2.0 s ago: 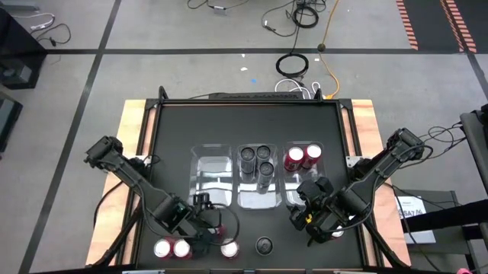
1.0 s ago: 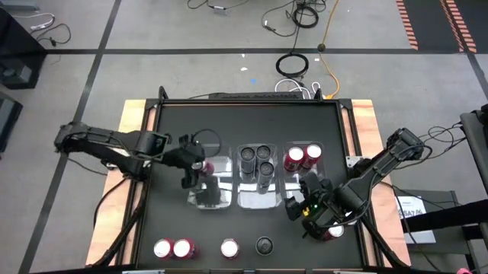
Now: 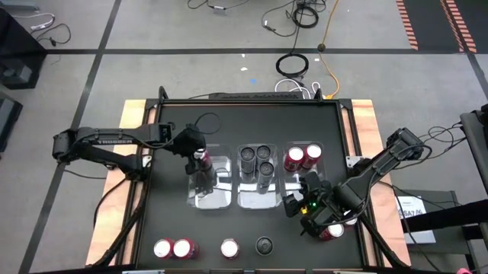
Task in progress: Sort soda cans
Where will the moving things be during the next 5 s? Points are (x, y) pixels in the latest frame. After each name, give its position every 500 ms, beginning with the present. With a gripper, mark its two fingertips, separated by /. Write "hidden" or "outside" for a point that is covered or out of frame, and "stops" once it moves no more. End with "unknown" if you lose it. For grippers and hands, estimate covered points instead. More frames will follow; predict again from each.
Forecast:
robot's left gripper: (202, 148)/(205, 163) (202, 149)/(204, 164) (201, 149)/(205, 164) (205, 144)/(208, 160) (208, 141)/(215, 153) (217, 164)/(222, 178) (229, 204)/(231, 224) (237, 232)/(235, 254) (234, 241)/(232, 263) stops
robot's right gripper: (283, 198)/(299, 192) (283, 199)/(298, 191) (283, 199)/(298, 191) (283, 199)/(298, 191) (284, 200)/(298, 190) (285, 202)/(297, 187) (287, 204)/(296, 186) (289, 207)/(297, 190) stops

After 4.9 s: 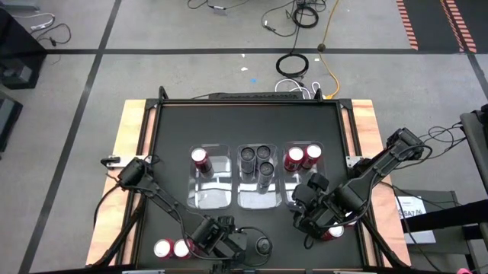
robot's left gripper: (233, 240)/(231, 260) (234, 239)/(233, 258) (231, 224)/(232, 244) (230, 187)/(232, 207) (221, 159)/(219, 179) (215, 152)/(214, 168) (220, 150)/(219, 165) stops

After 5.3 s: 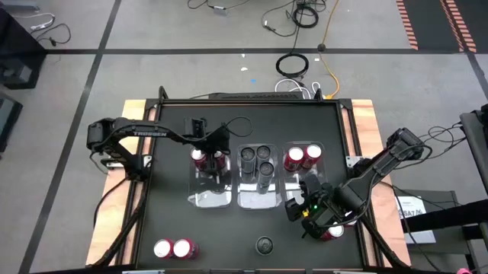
robot's left gripper: (219, 146)/(219, 164) (215, 140)/(216, 159) (214, 151)/(214, 172) (207, 165)/(204, 188) (218, 181)/(211, 203) (209, 176)/(207, 197) (202, 172)/(201, 192) stops
robot's right gripper: (286, 203)/(301, 196) (286, 204)/(301, 196) (287, 206)/(300, 193) (276, 212)/(284, 194) (260, 219)/(268, 198) (253, 232)/(265, 215) (253, 244)/(266, 228) (256, 256)/(268, 238) stops

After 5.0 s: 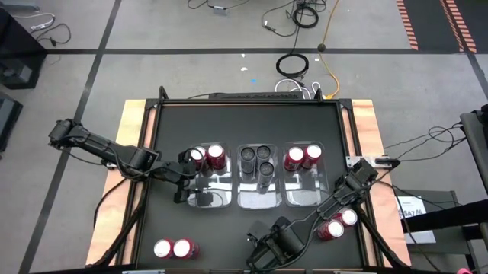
silver can with black top: hidden hidden (258, 222) hidden hidden (248, 181) stops
robot's right gripper: (257, 255)/(270, 239) (259, 252)/(269, 240) (260, 244)/(268, 230) (254, 198)/(264, 185) (245, 179)/(255, 169) (241, 179)/(251, 169) stops

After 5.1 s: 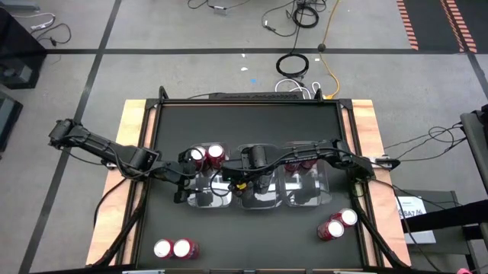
robot's right gripper: (241, 181)/(252, 170) (240, 183)/(253, 168) (241, 173)/(256, 160) (264, 186)/(281, 173) (286, 223)/(306, 216) (309, 243)/(331, 238) (321, 248)/(343, 242) (320, 231)/(341, 227) (322, 225)/(342, 219) (322, 231)/(340, 221) (323, 237)/(336, 222)

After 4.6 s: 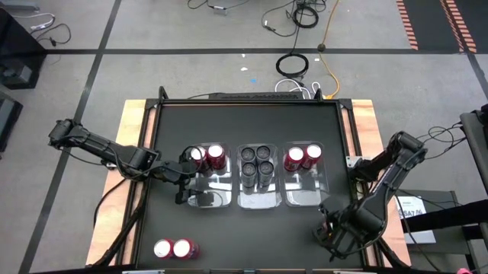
red soda can: (331, 230) hidden hidden hidden (319, 236) (303, 231) (288, 225) hidden (258, 225) stops
robot's right gripper: (323, 233)/(340, 222) (323, 239)/(335, 222) (327, 241)/(335, 222) (326, 244)/(333, 225) (326, 243)/(332, 229) (302, 242)/(309, 227) (280, 234)/(290, 221) (256, 234)/(267, 222) (246, 232)/(261, 225) (247, 227)/(265, 223) (244, 227)/(262, 223)

